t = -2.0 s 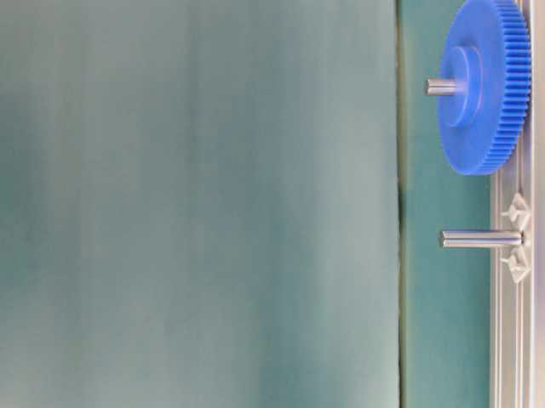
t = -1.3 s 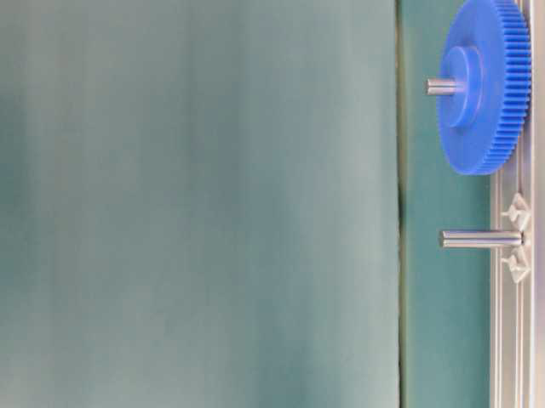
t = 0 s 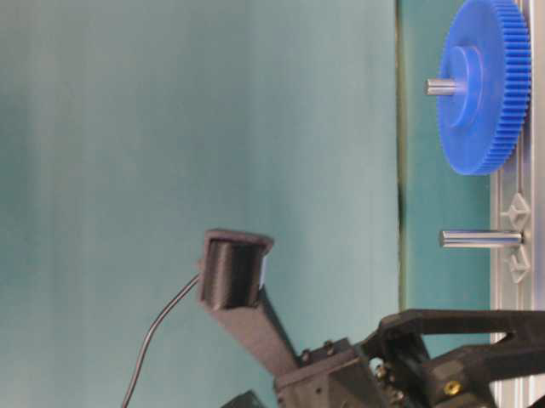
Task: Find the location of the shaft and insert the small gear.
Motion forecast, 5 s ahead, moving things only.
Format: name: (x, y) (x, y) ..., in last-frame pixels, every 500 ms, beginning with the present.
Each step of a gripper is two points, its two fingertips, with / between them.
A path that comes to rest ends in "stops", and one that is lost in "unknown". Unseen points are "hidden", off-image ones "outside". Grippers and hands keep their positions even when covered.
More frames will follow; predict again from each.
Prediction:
small blue gear: hidden hidden hidden hidden hidden (533, 299) (379, 254) (443, 247) (439, 240) stops
black robot gripper: outside outside outside outside outside (540, 309)/(516, 296) (371, 261)/(358, 255) (437, 251)/(420, 244) (434, 244)/(418, 240) (434, 237)/(419, 235) (433, 236)/(419, 233)

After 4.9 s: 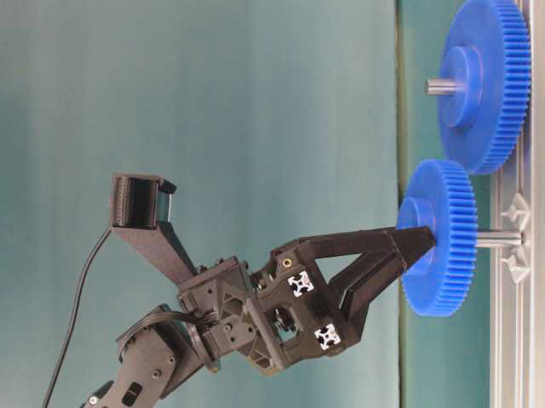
small blue gear: (439, 237) (439, 239) (436, 239) (437, 237) (437, 236) (438, 236) (439, 236) (452, 237) (473, 238) (493, 239) (501, 239)
black robot gripper: (433, 236)/(419, 233) (433, 234)/(417, 233) (369, 205)/(362, 202) (395, 218)/(390, 215) (406, 225)/(402, 221) (407, 227)/(403, 223) (408, 229)/(404, 225) (382, 253)/(378, 249) (341, 292)/(336, 286) (300, 330)/(294, 324) (288, 365)/(280, 356)

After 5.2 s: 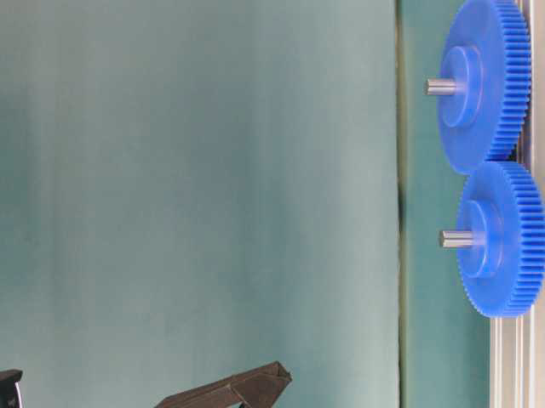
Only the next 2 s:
black robot gripper: (290, 377)/(280, 367) (296, 382)/(287, 371) (282, 382)/(272, 372) (286, 394)/(275, 384) (288, 399)/(277, 388)

